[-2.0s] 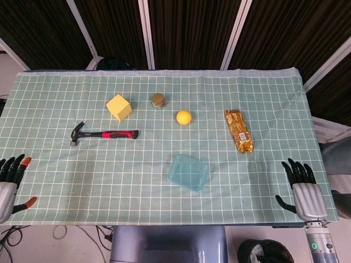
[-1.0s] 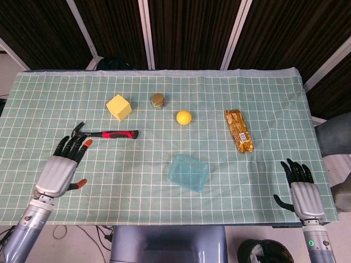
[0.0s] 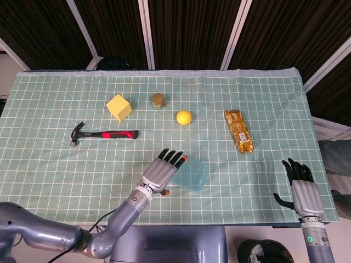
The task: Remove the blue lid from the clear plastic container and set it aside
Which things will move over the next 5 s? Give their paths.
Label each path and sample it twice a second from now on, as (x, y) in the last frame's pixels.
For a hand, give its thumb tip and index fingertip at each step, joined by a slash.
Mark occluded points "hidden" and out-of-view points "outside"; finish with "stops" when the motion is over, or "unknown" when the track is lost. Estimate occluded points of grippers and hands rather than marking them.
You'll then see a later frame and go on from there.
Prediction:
blue plastic lid: (188, 173) (188, 173) (188, 173) (188, 172) (187, 172) (184, 174) (181, 175) (178, 174) stops
clear plastic container: (188, 174) (188, 174) (188, 174) (188, 173) (187, 173) (184, 175) (181, 175) (178, 174) stops
left robot hand: (169, 192)/(186, 157) (174, 189)/(190, 154) (177, 188)/(194, 154) (176, 187)/(195, 154) (172, 182)/(196, 151) (166, 185)/(191, 156) (166, 187)/(189, 157) (164, 184)/(186, 154) stops
right robot hand: (274, 193)/(282, 160) (275, 192)/(284, 159) (275, 192)/(285, 159) (271, 191)/(280, 159) (259, 190)/(266, 157) (216, 186)/(218, 153) (191, 190)/(191, 156) (189, 193)/(190, 160) (189, 195)/(190, 162) stops

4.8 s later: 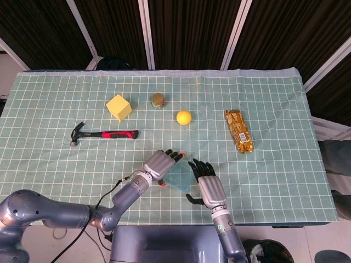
blue plastic lid: (177, 174) (177, 174) (176, 174) (176, 174) (176, 174) (176, 174) (174, 171) (175, 169) (177, 169) (180, 170) (184, 170)
left robot hand: (163, 185)/(184, 154) (163, 185)/(184, 154) (163, 185)/(184, 154) (163, 185)/(183, 154) (163, 185)/(183, 154) (163, 185)/(183, 154) (161, 183)/(182, 152) (161, 182)/(183, 152) (164, 183)/(185, 153) (168, 184)/(188, 152) (170, 187)/(191, 154)
right robot hand: (186, 194)/(189, 162) (186, 193)/(189, 161) (186, 193)/(189, 160) (185, 192)/(189, 160) (185, 193)/(189, 160) (184, 193)/(188, 160) (182, 189)/(186, 156) (180, 187)/(186, 152) (180, 185)/(186, 151) (182, 186)/(188, 151) (185, 186)/(190, 149)

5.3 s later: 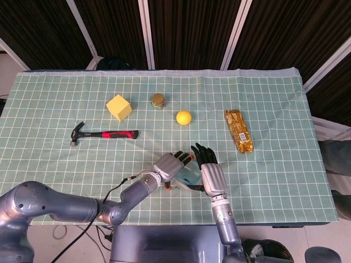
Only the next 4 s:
blue plastic lid: (187, 170) (191, 169) (193, 168) (188, 164) (188, 160) (188, 155) (208, 147) (235, 147) (229, 161)
clear plastic container: (183, 173) (183, 175) (183, 177) (178, 181) (171, 189) (162, 190) stops
left robot hand: (171, 188)/(192, 157) (171, 186)/(192, 154) (170, 183)/(189, 150) (162, 179)/(181, 146) (153, 181)/(171, 147) (138, 174)/(156, 141) (115, 167)/(128, 131) (87, 170)/(92, 129) (46, 193)/(43, 151)
right robot hand: (187, 185)/(191, 146) (192, 178)/(194, 156) (197, 171)/(196, 165) (196, 167)/(194, 162) (198, 161)/(195, 158) (198, 157)/(195, 153) (217, 152)/(218, 141) (246, 156)/(256, 126) (266, 174)/(276, 141)

